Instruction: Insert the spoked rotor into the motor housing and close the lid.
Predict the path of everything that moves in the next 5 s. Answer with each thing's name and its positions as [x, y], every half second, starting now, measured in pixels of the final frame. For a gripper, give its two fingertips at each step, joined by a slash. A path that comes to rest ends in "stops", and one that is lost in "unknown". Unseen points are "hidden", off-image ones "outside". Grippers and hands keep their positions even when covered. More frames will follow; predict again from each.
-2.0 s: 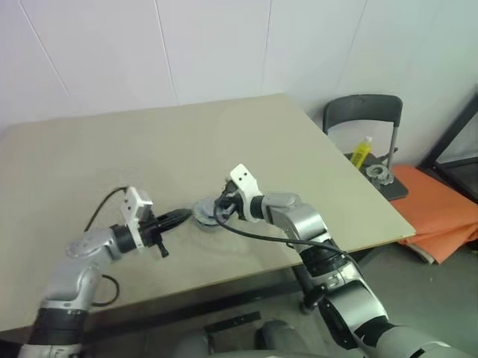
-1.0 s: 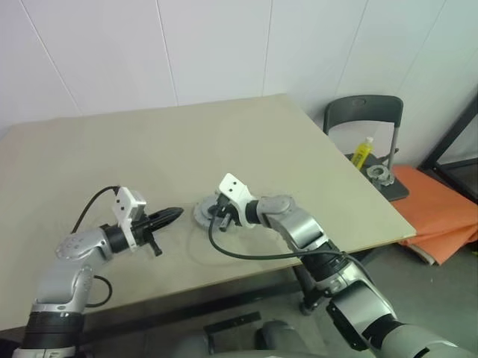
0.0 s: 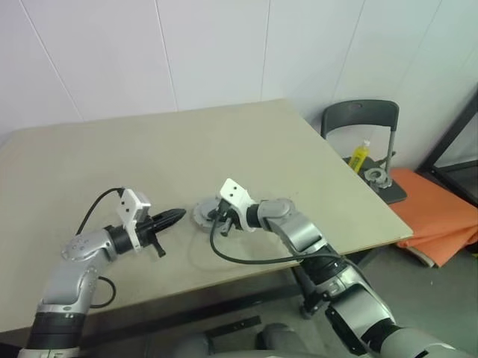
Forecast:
left gripper: [187, 211]/[185, 210] [189, 211]/[188, 210] [192, 212]/[191, 210] [193, 211]/[192, 210] [192, 211]/[191, 209] [172, 205]/[170, 204] [170, 215]/[168, 213] [173, 218]/[170, 216] [178, 218]/[176, 216] stops
right gripper: [207, 216]/[211, 210] [204, 221]/[213, 207] [201, 226]/[215, 204] [198, 222]/[213, 199] [198, 219]/[212, 198] [199, 216]/[214, 197] [201, 222]/[213, 199] [202, 223]/[214, 199] [204, 222]/[216, 200] [208, 218]/[219, 198] [208, 219]/[218, 196]

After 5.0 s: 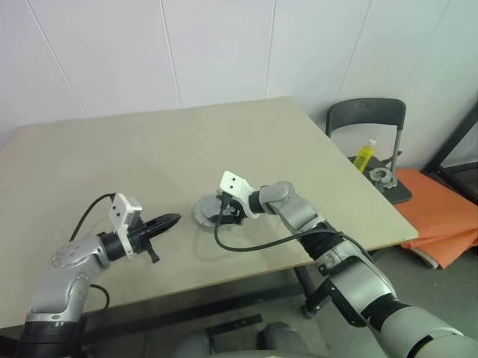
gray round lid: [213, 210] [218, 210] [220, 209] [216, 210] [215, 211] [214, 212] [210, 213] [206, 214] [203, 213] stops
gray round motor housing: [212, 215] [218, 214] [220, 213] [216, 215] [215, 215] [214, 216] [210, 217] [206, 218] [203, 217] stops
left gripper: [181, 216]/[179, 214] [187, 219]/[184, 216] [204, 198]/[202, 196] [218, 206]/[216, 204] [219, 209]/[217, 206] [218, 210]/[216, 208] [216, 213]/[214, 210] [215, 216]/[212, 213] [211, 200]/[209, 197] [202, 174]/[199, 171] [189, 157]/[187, 156]
right gripper: [208, 219]/[218, 196] [214, 218]/[223, 195] [215, 219]/[225, 196] [213, 219]/[225, 196] [212, 197]/[225, 182] [221, 194]/[230, 182] [222, 203]/[221, 190] [224, 212]/[213, 198] [221, 211]/[214, 202] [218, 207]/[214, 202] [218, 200]/[215, 196]

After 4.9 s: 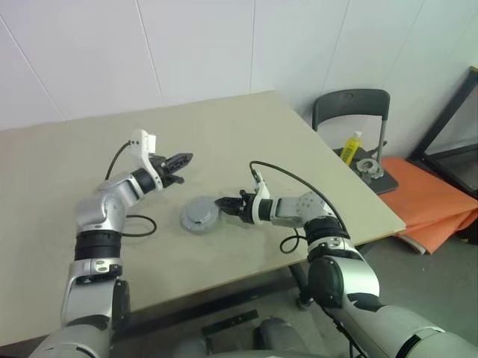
gray round lid: [200, 213] [204, 201] [206, 201] [206, 202] [207, 202] [208, 202] [208, 202] [209, 202] [208, 202] [206, 202] [204, 201]
gray round motor housing: [200, 216] [204, 206] [206, 207] [206, 206] [207, 206] [208, 206] [208, 206] [209, 206] [208, 206] [206, 207] [204, 207]
left gripper: [193, 155]/[190, 154] [175, 165]/[173, 163] [187, 163]/[185, 161] [196, 168]/[194, 166] [205, 174]/[203, 172] [211, 188]/[208, 186] [209, 198]/[207, 195] [210, 198]/[208, 196] [211, 199]/[208, 197] [205, 200]/[203, 197] [190, 201]/[187, 198]
right gripper: [217, 206]/[214, 202] [220, 179]/[217, 173] [223, 179]/[220, 173] [222, 186]/[219, 180] [222, 192]/[218, 187] [223, 192]/[220, 188] [225, 186]/[223, 183] [229, 201]/[216, 195] [228, 209]/[212, 197] [223, 211]/[208, 192] [221, 211]/[207, 188]

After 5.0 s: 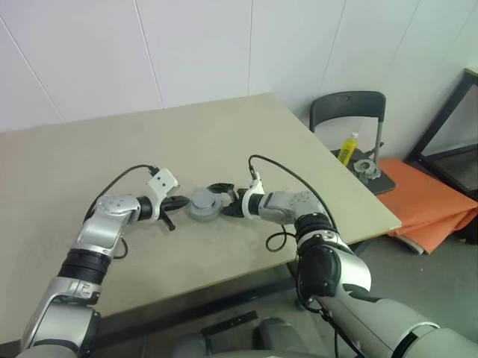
gray round lid: [204, 201] [202, 200] [201, 199] [207, 180] [205, 174] [202, 174] [198, 178] [190, 174] [158, 170] [121, 178] [90, 186]
gray round motor housing: [204, 207] [202, 205] [201, 204] [207, 184] [205, 179] [202, 179] [198, 182] [190, 178] [159, 173] [122, 182] [91, 190]
left gripper: [190, 201]/[187, 198] [182, 189]/[180, 188] [167, 169]/[165, 167] [173, 180]/[173, 178] [185, 183]/[186, 166] [189, 190]/[191, 169] [189, 192]/[193, 168] [184, 180]/[187, 168] [156, 173]/[152, 162] [124, 181]/[117, 171] [98, 189]/[86, 179]
right gripper: [221, 211]/[207, 188] [218, 207]/[209, 193] [216, 204]/[211, 195] [221, 187]/[218, 179] [221, 183]/[218, 174] [218, 183]/[215, 174] [213, 186]/[209, 176] [211, 186]/[206, 170] [208, 182]/[201, 161] [207, 180]/[200, 160] [205, 179]/[199, 158]

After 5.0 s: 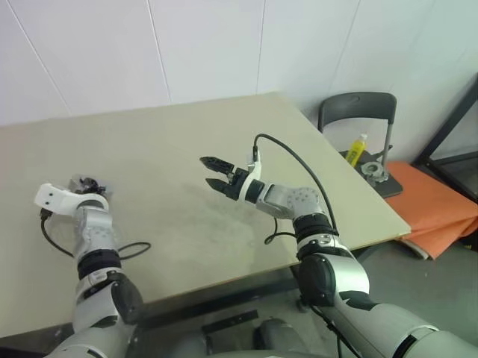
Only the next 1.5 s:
gray round lid: [90, 186] [91, 192] hidden [96, 196]
gray round motor housing: [91, 190] [92, 195] hidden [96, 200]
left gripper: [98, 189]/[86, 179] [136, 178]/[109, 168] [159, 135]/[123, 138] [188, 151]/[159, 155]
right gripper: [205, 179]/[199, 158] [203, 182]/[196, 163] [208, 175]/[209, 170] [252, 141]/[270, 137]

